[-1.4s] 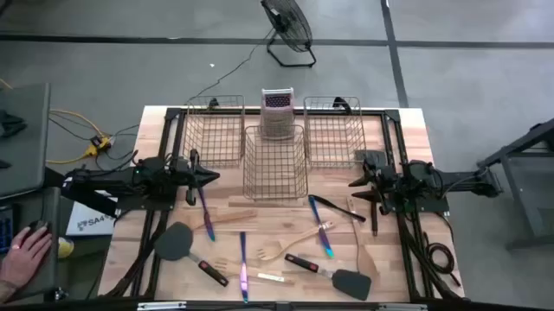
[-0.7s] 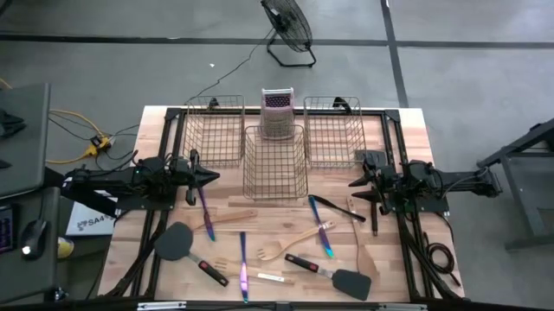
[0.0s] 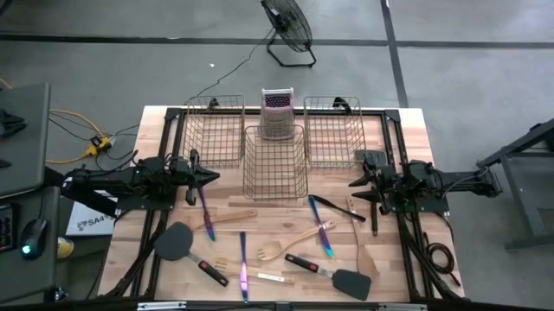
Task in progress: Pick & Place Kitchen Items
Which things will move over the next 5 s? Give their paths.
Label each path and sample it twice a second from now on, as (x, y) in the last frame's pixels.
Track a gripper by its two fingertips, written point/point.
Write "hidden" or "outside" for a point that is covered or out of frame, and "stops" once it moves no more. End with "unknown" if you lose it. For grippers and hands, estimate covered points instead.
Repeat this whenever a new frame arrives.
robot's right gripper: (352, 194)/(349, 186) (352, 194)/(349, 186) (352, 194)/(349, 186) (351, 191)/(349, 184) (351, 188)/(348, 184) (347, 188)/(346, 188) (353, 184)/(356, 186) (355, 196)/(359, 197) (359, 203)/(361, 203) (372, 185)/(373, 185) (373, 180)/(374, 180)

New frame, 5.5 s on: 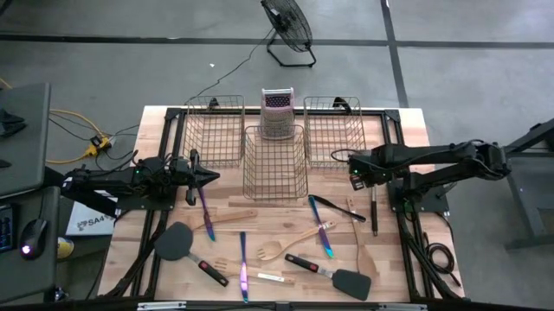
robot's right gripper: (371, 182)/(377, 180) (371, 176)/(380, 174) (374, 176)/(383, 174) (375, 177)/(384, 175) (373, 179)/(381, 177) (373, 182)/(381, 179) (371, 179)/(378, 175) (369, 188)/(376, 183) (371, 189)/(378, 184) (371, 190)/(379, 185) (367, 196)/(379, 188)

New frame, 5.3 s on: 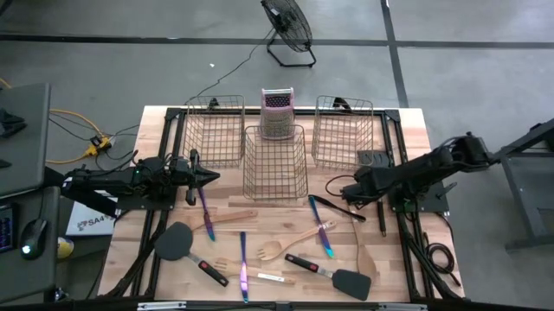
black slotted spatula: (377, 187) (377, 187) (377, 187) (377, 187) (377, 187) (377, 187) (376, 187) (375, 187) (372, 189) (368, 193) (369, 197)
wire basket: (343, 133) (343, 132) (343, 131) (343, 130) (341, 131) (339, 132) (336, 132) (333, 132) (329, 133) stops
wire basket: (275, 163) (275, 163) (275, 163) (275, 163) (275, 163) (275, 163) (274, 163) (272, 163) (268, 163) (262, 163) (260, 163)
robot's right gripper: (370, 194)/(381, 188) (370, 191)/(381, 185) (371, 185)/(382, 180) (374, 183)/(385, 179) (375, 190)/(383, 186) (377, 193)/(382, 190) (378, 195)/(381, 193) (378, 189)/(381, 188) (376, 195)/(380, 194) (379, 204)/(381, 202) (381, 210)/(384, 209)

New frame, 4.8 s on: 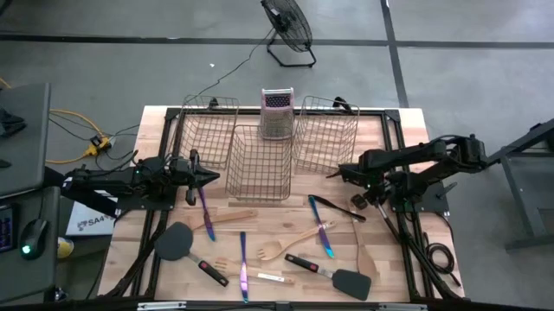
black slotted spatula: (369, 194) (369, 200) (370, 207) (363, 209) (345, 187) (339, 156) (331, 115) (321, 102) (328, 109) (330, 119) (331, 128)
robot's right gripper: (380, 208)/(383, 206) (382, 213)/(385, 211) (385, 220)/(387, 218) (366, 224)/(367, 223) (339, 202)/(340, 200) (333, 170)/(333, 169) (319, 128)/(320, 127) (315, 113)/(317, 113) (327, 117)/(329, 117) (326, 126)/(328, 126) (328, 135)/(330, 134)

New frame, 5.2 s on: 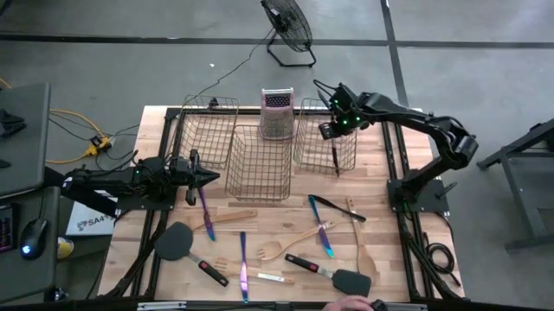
wire basket: (326, 136) (330, 138) (334, 139) stops
robot's right gripper: (330, 135)/(332, 135) (336, 140)/(338, 139) (337, 140)/(338, 139) (336, 139)/(340, 136) (337, 137)/(340, 134) (340, 136)/(344, 133) (345, 146)/(350, 139) (355, 170)/(359, 161) (357, 200)/(360, 191) (353, 212)/(359, 203) (347, 219)/(353, 211)

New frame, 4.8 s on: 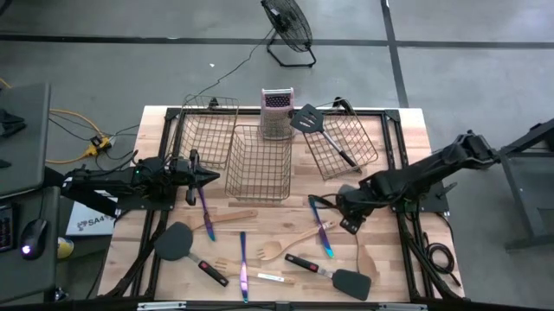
black table knife: (337, 207) (337, 207) (337, 207) (337, 207) (337, 207) (337, 207) (337, 207) (345, 206) (345, 210) (337, 206) (324, 196)
robot's right gripper: (349, 222)/(355, 213) (343, 216)/(346, 206) (341, 214)/(342, 203) (340, 214)/(342, 204) (340, 213)/(342, 204) (341, 212)/(341, 209) (342, 211)/(342, 210) (349, 210)/(349, 209) (349, 215)/(350, 214) (351, 213)/(352, 212) (334, 206)/(335, 205)

